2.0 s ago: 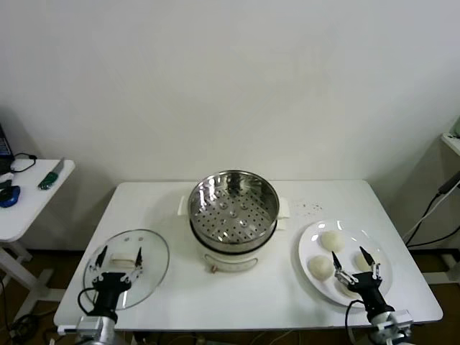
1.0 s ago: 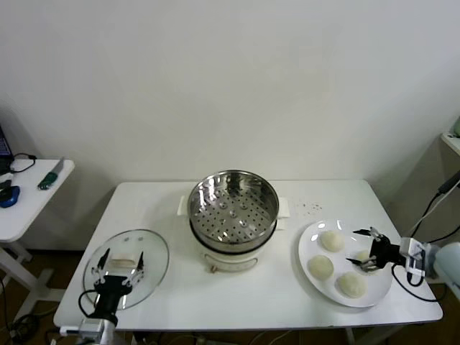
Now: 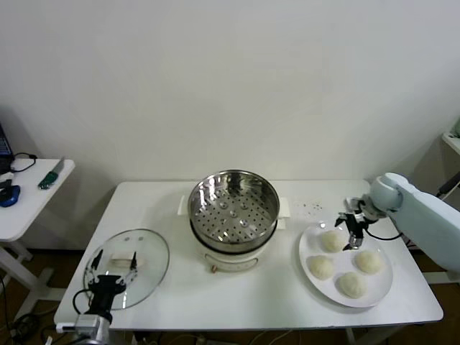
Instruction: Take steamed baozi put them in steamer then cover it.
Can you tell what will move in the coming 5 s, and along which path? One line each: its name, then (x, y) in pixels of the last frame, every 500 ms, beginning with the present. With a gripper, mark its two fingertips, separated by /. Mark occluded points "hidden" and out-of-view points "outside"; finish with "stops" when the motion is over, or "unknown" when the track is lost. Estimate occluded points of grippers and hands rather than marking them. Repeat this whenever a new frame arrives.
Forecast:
white baozi: (332, 241) (332, 241) (324, 227) (312, 203) (300, 180) (265, 173) (236, 187) (230, 196) stops
robot's right gripper: (337, 227)/(344, 251) (330, 230)/(339, 252) (329, 232)/(337, 250) (327, 216)/(337, 234) (303, 174)/(320, 188) (253, 170)/(274, 177) (224, 187)/(245, 191) (221, 194)/(244, 198) (224, 190)/(248, 194) (242, 169)/(266, 181) (302, 189)/(315, 213)

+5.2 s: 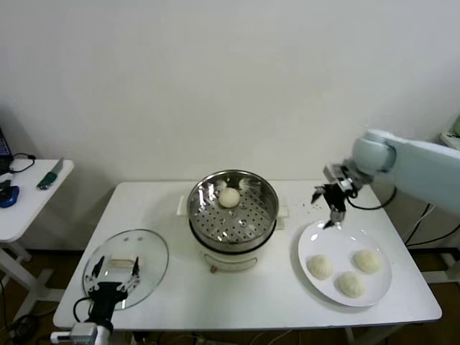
white baozi: (321, 267) (321, 267) (321, 267) (321, 267) (322, 246) (303, 201) (258, 184) (234, 201) (212, 216) stops
robot's left gripper: (102, 256)/(136, 256) (100, 257)/(133, 257) (101, 259)/(134, 259) (101, 258)/(134, 259) (103, 259)/(136, 260) (112, 259)/(145, 260) (111, 256)/(144, 257) (109, 258)/(142, 259) (109, 258)/(142, 259) (109, 259)/(142, 260) (107, 254)/(140, 255)
robot's right gripper: (316, 207)/(326, 232) (329, 247)/(338, 273) (323, 254)/(331, 279) (320, 258)/(327, 280) (325, 241)/(331, 263) (307, 187)/(312, 207) (247, 173)/(251, 192) (216, 196)/(221, 215) (214, 203)/(220, 224) (227, 190)/(235, 211) (288, 195)/(298, 219)

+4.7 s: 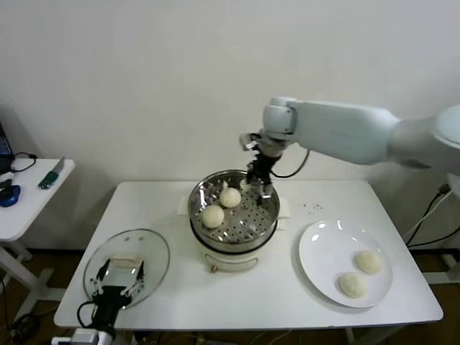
white baozi: (351, 285) (351, 285) (351, 285) (351, 284) (351, 283) (348, 275) (331, 230) (287, 198) (259, 198) (244, 215) (232, 229)
robot's right gripper: (253, 184)/(262, 206) (312, 216)/(324, 241) (345, 261)/(358, 289) (353, 270)/(366, 298) (350, 272)/(362, 298) (346, 270)/(357, 293) (327, 223)/(345, 242) (279, 188)/(304, 196) (235, 205)/(260, 205) (224, 227)/(249, 225) (221, 223)/(250, 222)

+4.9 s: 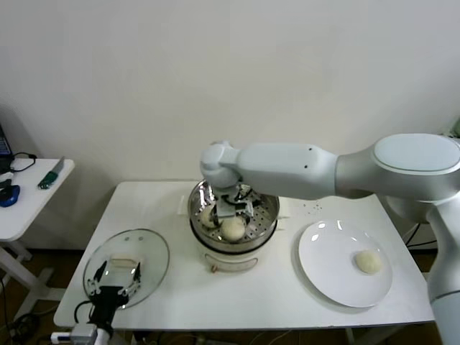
white baozi: (368, 262) (368, 262) (368, 262) (368, 262) (368, 262) (368, 262) (366, 258) (346, 216) (293, 175) (254, 187) (252, 200)
robot's left gripper: (105, 260)/(138, 261) (104, 259)/(137, 260) (107, 258)/(140, 259) (104, 259)/(137, 260) (104, 259)/(137, 260) (103, 260)/(137, 261) (104, 260)/(137, 261) (111, 258)/(144, 260) (119, 254)/(151, 257) (124, 253)/(156, 255) (124, 253)/(156, 256)
robot's right gripper: (222, 226)/(250, 225) (234, 199)/(262, 204) (300, 190)/(318, 212) (349, 222)/(362, 247) (366, 244)/(377, 270) (367, 251)/(377, 276) (367, 252)/(375, 273) (346, 210)/(351, 230) (296, 168)/(300, 187) (257, 179)/(261, 197) (253, 197)/(259, 215)

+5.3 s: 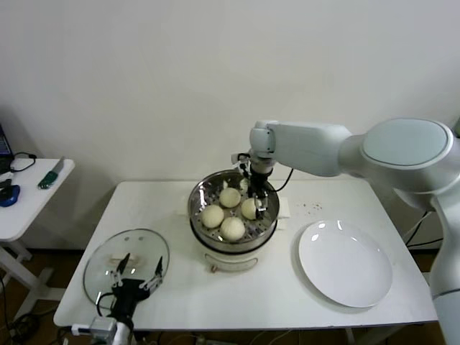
robot's left gripper: (128, 253)/(160, 255) (128, 252)/(160, 255) (127, 251)/(159, 255) (125, 251)/(158, 257) (119, 239)/(150, 252) (121, 239)/(134, 260) (122, 242)/(125, 262) (123, 234)/(126, 253) (123, 230)/(127, 247) (125, 237)/(127, 244) (122, 236)/(122, 237)
robot's right gripper: (253, 197)/(259, 217) (256, 188)/(263, 210) (259, 165)/(259, 190) (278, 150)/(264, 171) (309, 156)/(288, 170) (344, 191)/(319, 198) (354, 217)/(328, 222) (351, 227)/(326, 233) (346, 231)/(320, 238) stops

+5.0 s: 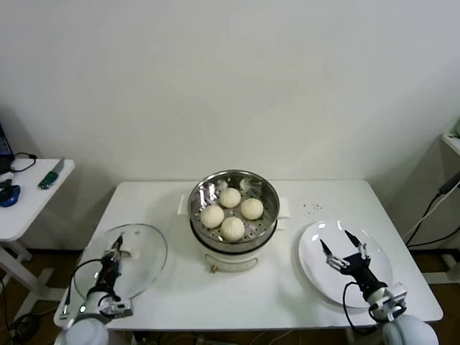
round glass lid: (121, 263) (123, 241) (133, 221) (172, 209) (205, 204) (225, 203) (232, 205) stops
robot's left gripper: (122, 236)/(122, 237) (106, 212)/(108, 214) (125, 189)/(126, 191) (167, 177)/(168, 179) (203, 171)/(203, 173) (224, 169)/(225, 172) (230, 173)/(230, 175) (234, 177)/(234, 179) (234, 177)/(234, 179) (233, 179)/(233, 181) (230, 173)/(232, 186)
robot's right gripper: (345, 232)/(320, 240) (347, 226)/(322, 235) (340, 220)/(316, 229) (334, 218)/(311, 227) (341, 220)/(317, 229) (352, 226)/(328, 235) (357, 229)/(332, 237) (356, 229)/(331, 237) (356, 231)/(331, 240) stops

